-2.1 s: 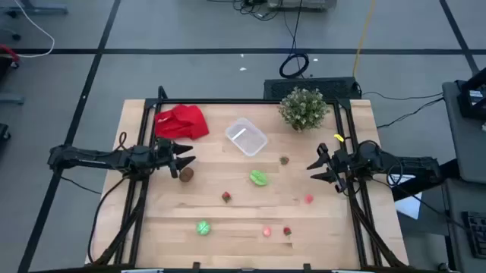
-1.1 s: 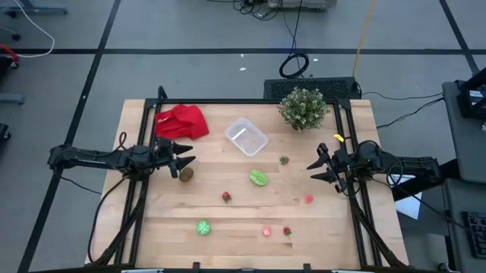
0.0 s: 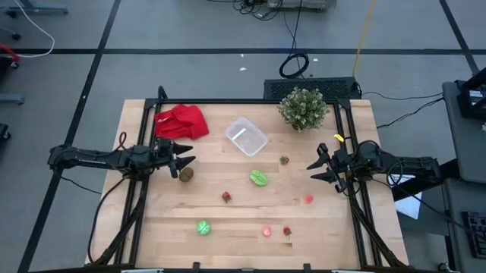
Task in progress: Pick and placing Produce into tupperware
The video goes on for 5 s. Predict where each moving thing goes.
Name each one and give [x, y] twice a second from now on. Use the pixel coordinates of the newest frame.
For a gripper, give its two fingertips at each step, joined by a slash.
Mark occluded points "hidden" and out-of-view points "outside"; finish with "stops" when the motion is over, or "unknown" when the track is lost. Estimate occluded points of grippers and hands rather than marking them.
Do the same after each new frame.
robot's left gripper: [193, 148]/[196, 158] [193, 148]/[196, 158] [193, 148]/[196, 158] [193, 148]/[196, 158] [193, 148]/[196, 158] [194, 150]/[196, 161] [184, 147]/[184, 160] [183, 155]/[185, 167] stops
robot's right gripper: [310, 177]/[307, 170] [310, 177]/[307, 170] [310, 177]/[307, 169] [310, 173]/[307, 165] [309, 169]/[307, 162] [307, 168]/[305, 160] [289, 169]/[286, 161] [267, 184]/[265, 176] [265, 182]/[263, 174] [263, 170]/[263, 162] [264, 175]/[264, 168]

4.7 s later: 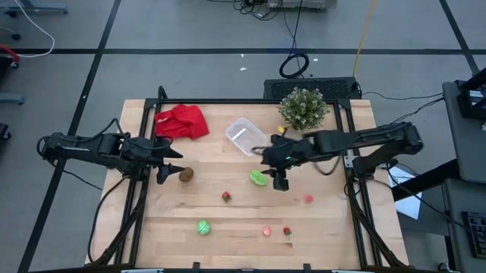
robot's right gripper: [261, 171]/[261, 163] [264, 176]/[265, 169] [257, 179]/[261, 169] [255, 188]/[259, 178] [254, 183]/[258, 174] [257, 182]/[261, 172] [254, 182]/[259, 173] stops

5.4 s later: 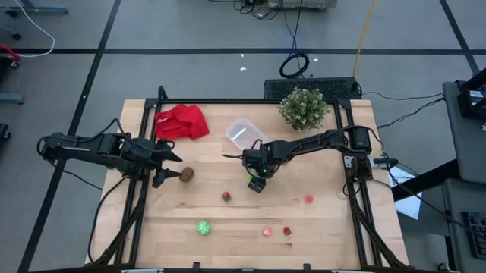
robot's right gripper: [256, 185]/[262, 176] [254, 184]/[259, 175] [252, 183]/[257, 174] [250, 181]/[254, 172] [250, 180]/[254, 171] [243, 180]/[246, 169] [244, 181]/[246, 170] [247, 182]/[249, 171] stops

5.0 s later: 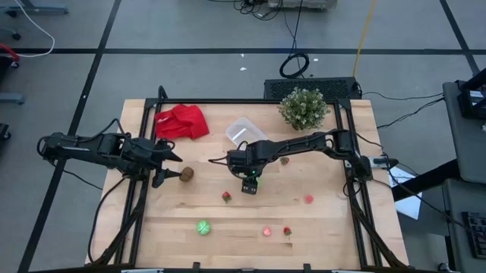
green ridged toy vegetable: [254, 180] [255, 181] [256, 182] [257, 182] [257, 182] [257, 180] [255, 166] [253, 145] [250, 135] stops
robot's right gripper: [248, 185]/[250, 174] [250, 186]/[253, 176] [250, 187]/[253, 178] [250, 186]/[253, 177] [250, 186]/[253, 177] [250, 187]/[253, 178] [249, 176]/[252, 167] [246, 149]/[250, 140] [244, 139]/[248, 131] stops

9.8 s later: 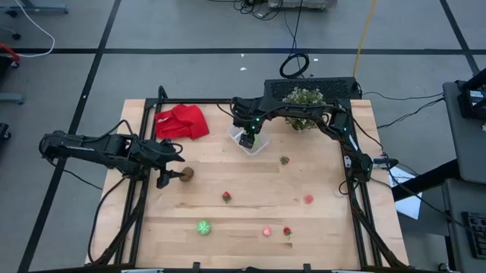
robot's right gripper: [245, 141]/[248, 133] [245, 142]/[248, 134] [245, 142]/[248, 134] [244, 143]/[247, 135] [243, 143]/[246, 135] [245, 142]/[248, 134] [244, 144]/[248, 135] [243, 139]/[247, 130] [251, 155]/[254, 145] [275, 170]/[278, 158] [287, 161]/[291, 150]

